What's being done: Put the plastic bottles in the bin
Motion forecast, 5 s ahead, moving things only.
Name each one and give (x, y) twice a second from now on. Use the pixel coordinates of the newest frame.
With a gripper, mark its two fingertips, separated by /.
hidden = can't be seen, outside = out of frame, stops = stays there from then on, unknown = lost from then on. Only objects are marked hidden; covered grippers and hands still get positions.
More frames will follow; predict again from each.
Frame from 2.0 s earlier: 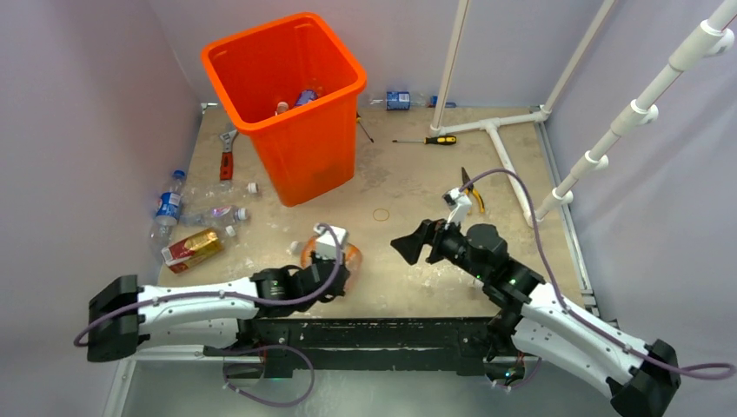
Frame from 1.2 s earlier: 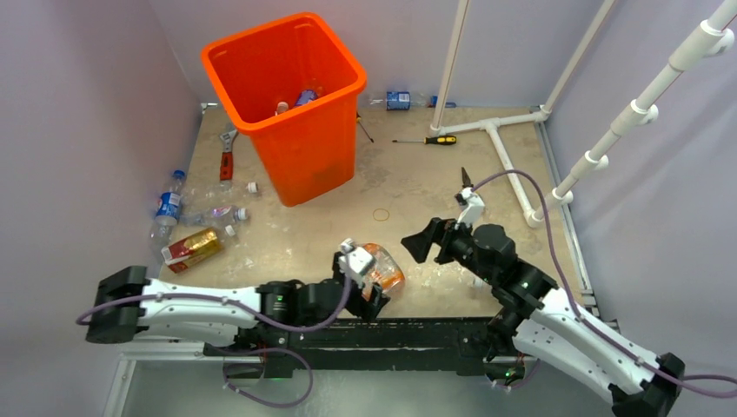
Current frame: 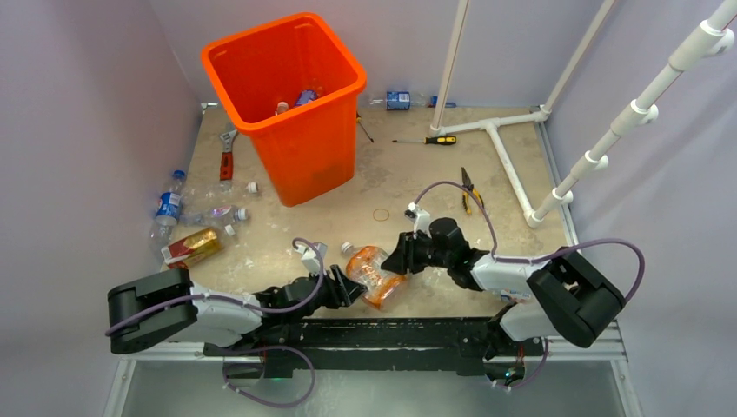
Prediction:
crushed bottle with orange label: (373, 273) (373, 266) (361, 226) (348, 181) (334, 136) (294, 70) (268, 29) hidden (274, 112) stops
robot's left gripper: (354, 286)/(366, 286) (355, 273)/(369, 276) (364, 269)/(375, 275) (376, 251)/(381, 257) (348, 155)/(361, 161) (309, 28)/(328, 28) (266, 40)/(282, 37) (256, 44)/(300, 35) (175, 125)/(222, 102) (219, 221)/(257, 205) (196, 240)/(218, 208)
robot's right gripper: (382, 265)/(390, 263) (386, 256)/(387, 254) (388, 253)/(390, 251) (392, 263)/(401, 244) (420, 261)/(428, 234) (413, 259)/(423, 236) stops

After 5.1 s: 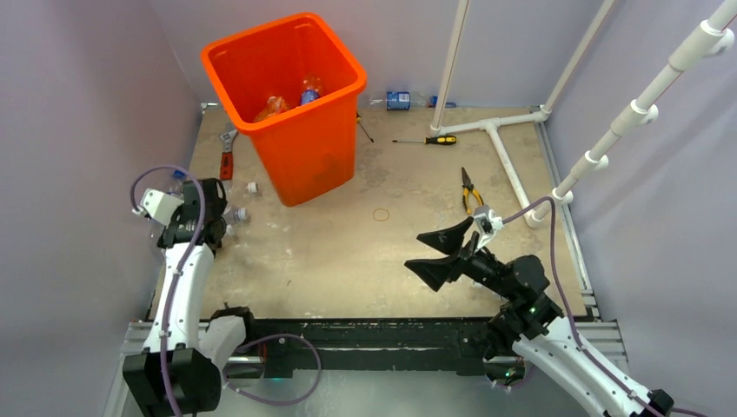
bottle with red and gold label: (196, 248) (196, 248) (196, 248) (187, 236) (218, 203) (284, 161) (350, 120) (365, 129) (359, 140) (359, 146) (356, 151)
robot's left gripper: (194, 244)/(209, 210) (194, 260)/(192, 225) (192, 267)/(187, 238) (191, 254)/(188, 239) (137, 192)/(133, 170) (196, 113)/(203, 105) (306, 82)/(310, 85) (363, 120)/(369, 127) (358, 131)/(361, 139) (358, 139)/(362, 148) (356, 146)/(360, 156)
robot's right gripper: (406, 261)/(417, 236) (401, 261)/(413, 237) (400, 261)/(412, 238) (401, 261)/(413, 239) (402, 262)/(414, 239) (391, 258)/(402, 236) (383, 211)/(395, 184) (409, 197)/(421, 165) (386, 202)/(392, 174) (366, 208)/(368, 189) (362, 205)/(363, 195)

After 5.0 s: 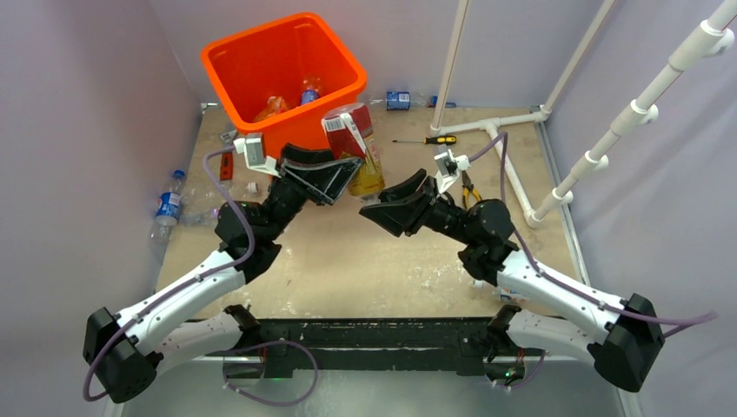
bottle with red and gold label: (356, 151) (403, 144) (395, 164) (388, 184) (385, 189) (385, 192) (391, 191) (377, 139) (336, 54) (316, 72) (304, 83)
robot's left gripper: (355, 147)/(360, 158) (278, 120)/(310, 161) (346, 146)/(365, 196) (366, 155)/(371, 205) (408, 190)/(391, 223) (398, 177)/(385, 200) (402, 183)/(397, 204) (369, 127)/(385, 153) (297, 16)/(330, 23) (254, 29)/(289, 21) (261, 35)/(305, 24)
robot's right gripper: (362, 206)/(363, 196) (409, 201)/(417, 190) (422, 222)/(431, 212) (410, 230)/(418, 219) (406, 230)/(413, 219) (413, 233)/(421, 222) (414, 240)/(433, 207) (471, 240)/(486, 197) (419, 230)/(437, 202) (415, 229)/(433, 205) (424, 215)/(447, 203)

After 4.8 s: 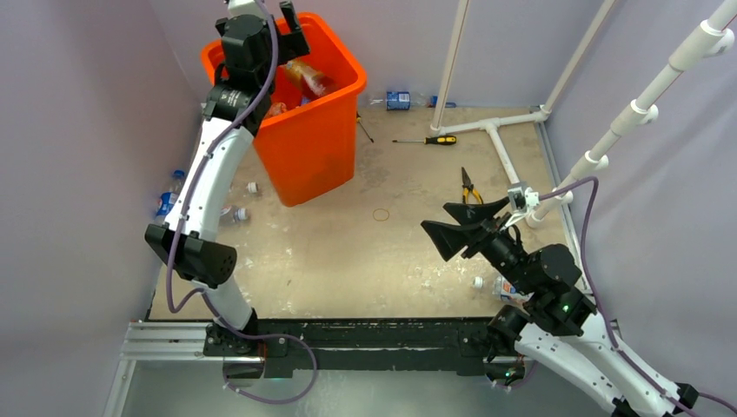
bottle with red and gold label: (307, 79) (300, 88) (292, 96) stops
clear bottle with purple label: (214, 217) hidden hidden hidden (214, 217) (215, 215) (216, 210) (193, 192) (132, 117) (218, 70) (326, 99)
robot's left gripper: (257, 37)/(298, 27) (249, 109)/(292, 99) (211, 210)/(249, 191) (214, 247)/(226, 216) (223, 238)/(225, 206) (222, 229)/(222, 205) (221, 217)/(221, 207) (208, 213)/(209, 202) (131, 139)/(135, 126) (209, 82)/(214, 79) (335, 111)/(339, 113)
robot's right gripper: (422, 220)/(443, 203) (421, 216)/(446, 209) (408, 230)/(433, 222) (414, 230)/(437, 220) (411, 232)/(434, 223) (410, 233)/(434, 224) (411, 233)/(435, 224) (407, 235)/(430, 225) (406, 232)/(428, 220) (396, 235)/(416, 217) (407, 228)/(422, 200)

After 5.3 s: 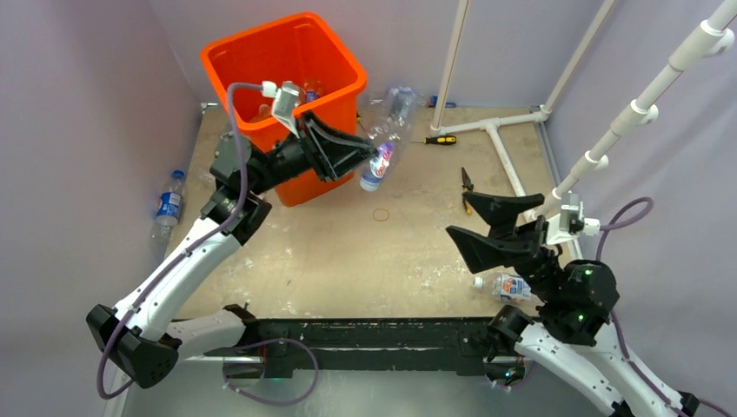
bottle with red and gold label: (290, 98) (290, 98) (290, 98) (290, 98) (290, 98) (290, 98) (290, 98) (290, 98) (290, 97) (285, 92) (277, 87)
clear bottle with purple label: (388, 136) (393, 187) (388, 197) (387, 197) (400, 171) (413, 145) (361, 89) (313, 72) (302, 84) (302, 93) hidden
robot's left gripper: (373, 142)/(376, 148) (375, 188)/(378, 197) (369, 196)/(372, 206) (367, 197)/(370, 207) (352, 185)/(365, 214) (309, 208)/(329, 233) (314, 226)/(335, 239) (305, 228)/(328, 240) (299, 227)/(321, 239) (296, 225)/(320, 234) (275, 231)/(304, 225)
robot's right gripper: (447, 223)/(462, 191) (436, 179)/(456, 152) (403, 183)/(424, 160) (381, 182)/(397, 164) (384, 178)/(389, 169) (453, 147)/(459, 134) (354, 65)/(365, 58) (299, 19)/(313, 15) (271, 68)/(305, 55) (314, 64)/(352, 47) (390, 183)/(421, 177)

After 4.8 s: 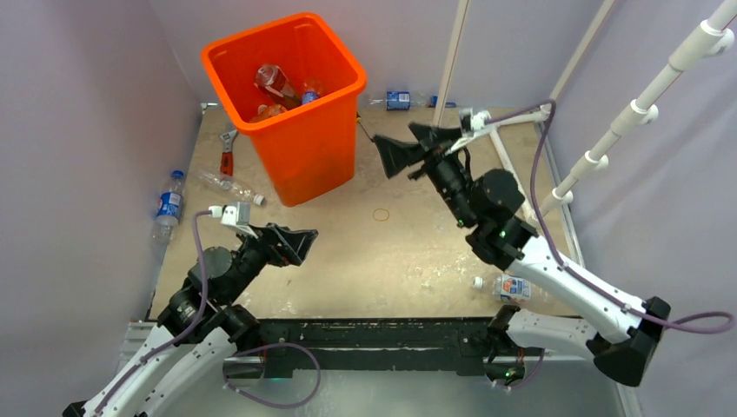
clear unlabelled bottle with white cap: (230, 188) (230, 188) (230, 188) (230, 188) (230, 188) (229, 189) (224, 174) (214, 137) (204, 99) (259, 93) (319, 103)
robot's left gripper: (290, 227)/(316, 230) (249, 238)/(279, 219) (241, 242)/(261, 213) (231, 230)/(243, 199) (230, 209)/(241, 180) (230, 204)/(240, 178) (232, 198)/(238, 183) (219, 183)/(225, 167) (177, 123)/(190, 111) (270, 107)/(278, 105) (329, 127)/(336, 132)
robot's right gripper: (376, 135)/(409, 123) (399, 204)/(428, 202) (406, 218)/(433, 217) (405, 230)/(430, 226) (406, 232)/(429, 226) (406, 234)/(429, 228) (405, 236)/(427, 229) (400, 230)/(423, 222) (387, 233)/(407, 221) (382, 232)/(396, 210) (386, 215)/(392, 189)

